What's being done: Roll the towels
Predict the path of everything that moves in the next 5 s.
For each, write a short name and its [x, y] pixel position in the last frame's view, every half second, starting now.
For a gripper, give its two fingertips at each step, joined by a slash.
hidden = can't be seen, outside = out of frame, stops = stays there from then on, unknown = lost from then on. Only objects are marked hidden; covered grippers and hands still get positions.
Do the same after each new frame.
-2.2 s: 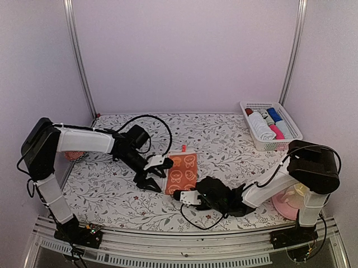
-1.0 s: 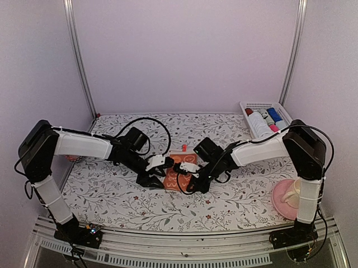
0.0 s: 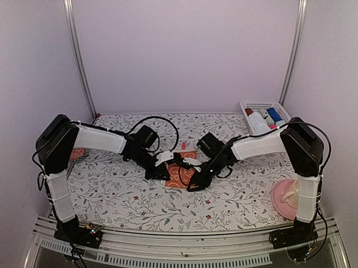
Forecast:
robot's left gripper: [169, 178]/[169, 180] [169, 178]/[169, 181] [168, 178]/[168, 180] [168, 178]/[169, 180] [168, 178]/[169, 180] [168, 178]/[169, 179] [168, 174]/[169, 179] [161, 170]/[162, 181] [168, 176]/[167, 189] [174, 175]/[173, 185] [174, 178]/[174, 179]
robot's right gripper: [189, 190]/[191, 185] [194, 186]/[199, 179] [194, 181]/[200, 175] [196, 173]/[197, 171] [195, 178]/[196, 177] [195, 175]/[195, 175] [195, 171]/[196, 171] stops

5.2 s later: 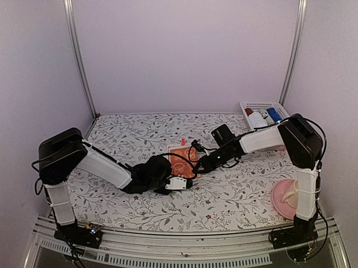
orange patterned towel: [184, 163] [182, 168] [181, 172] [180, 173] stops
robot's left gripper: [174, 178]/[174, 179] [170, 184]/[170, 185] [169, 186]/[168, 186] [167, 187]/[167, 187] [166, 188]/[166, 188] [165, 184]/[164, 187] [160, 174]/[158, 182] [155, 173]/[154, 183] [161, 177]/[158, 189] [165, 183]/[161, 193] [166, 182]/[164, 188]
robot's right gripper: [194, 172]/[196, 171] [205, 174]/[211, 165] [196, 198]/[197, 181] [190, 197]/[189, 181] [187, 191]/[186, 180] [184, 188]/[184, 186] [182, 189]/[182, 188] [182, 189]/[182, 188] [185, 188]/[185, 188] stops

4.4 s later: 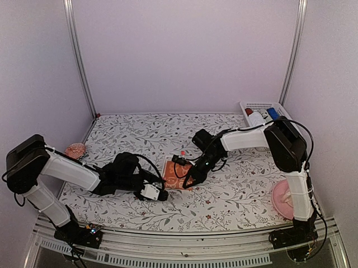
orange patterned towel: [178, 175] [178, 175] [179, 175] [180, 176] [181, 177] [181, 177] [181, 178] [181, 178] [179, 178] [177, 182] [176, 185]
robot's left gripper: [165, 181]/[162, 193] [166, 182]/[164, 189] [166, 182]/[166, 183] [166, 186]/[166, 187] [168, 188]/[168, 189] [168, 188]/[168, 189] [168, 188]/[168, 189] [168, 189]/[167, 189] [167, 189]/[167, 189] [161, 177]/[157, 190] [153, 179]/[151, 191]
robot's right gripper: [185, 187]/[185, 187] [185, 187]/[185, 187] [185, 188]/[186, 187] [193, 187]/[196, 181] [201, 196]/[206, 174] [194, 203]/[195, 179] [188, 199]/[187, 181] [184, 192]/[183, 179] [184, 189]/[183, 186] [183, 195]/[182, 192] [181, 199]/[181, 197]

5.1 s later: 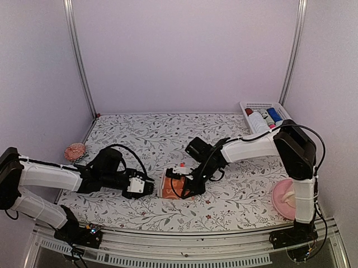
orange patterned towel: [177, 185] [179, 184] [180, 183] [181, 183] [183, 182] [184, 181] [186, 179] [184, 179] [182, 179] [179, 180] [176, 183]
robot's left gripper: [154, 181]/[152, 193] [163, 189]/[160, 200] [167, 188]/[164, 198] [168, 188]/[168, 190] [170, 190]/[170, 190] [172, 189]/[171, 190] [172, 187]/[172, 188] [172, 187]/[172, 188] [171, 183]/[169, 189] [157, 168]/[157, 182] [149, 173]/[148, 187]
robot's right gripper: [183, 198]/[183, 196] [184, 195]/[184, 194] [184, 194]/[184, 193] [184, 194]/[184, 194] [187, 193]/[187, 190] [200, 190]/[202, 179] [193, 200]/[194, 184] [187, 192]/[187, 181] [185, 188]/[185, 184] [181, 191]/[182, 187] [177, 194]/[177, 191]

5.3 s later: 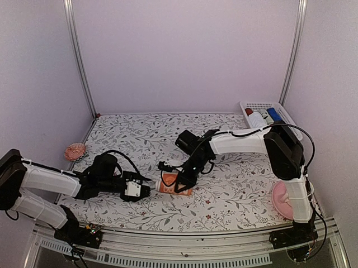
robot's left gripper: [151, 180]/[149, 195] [163, 186]/[160, 199] [165, 187]/[164, 188] [167, 187]/[167, 189] [167, 186]/[166, 188] [167, 185]/[166, 186] [166, 185]/[166, 186] [166, 185]/[166, 186] [166, 184]/[166, 186] [166, 184]/[166, 185] [166, 182]/[165, 182]
robot's right gripper: [176, 193]/[177, 191] [173, 193]/[174, 192] [173, 193]/[174, 192] [178, 191]/[180, 186] [191, 182]/[194, 172] [194, 185]/[196, 172] [188, 169]/[191, 163] [185, 175]/[187, 172] [182, 179]/[184, 177] [179, 179]/[181, 178] [179, 179]/[180, 178]

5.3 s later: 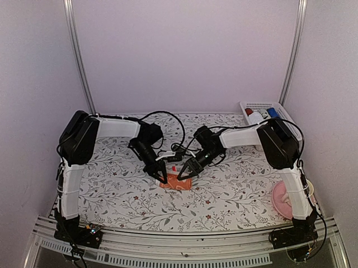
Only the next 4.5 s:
orange patterned towel: [175, 181] [175, 182] [177, 183] [197, 168] [239, 132] [273, 118] [290, 113] [300, 113] [296, 117] [286, 122]
robot's left gripper: [166, 181]/[165, 182] [166, 180]/[165, 182] [163, 167]/[162, 175] [147, 142]/[148, 154] [140, 153]/[140, 166] [140, 153]/[139, 166] [140, 154]/[139, 167] stops
robot's right gripper: [178, 181]/[179, 180] [179, 181]/[179, 180] [180, 181]/[180, 181] [198, 169]/[198, 169] [253, 119]/[254, 119] [282, 113]/[282, 113] [299, 108]/[300, 108] [307, 109]/[309, 110] [308, 114]/[310, 114] [292, 118]/[293, 118]

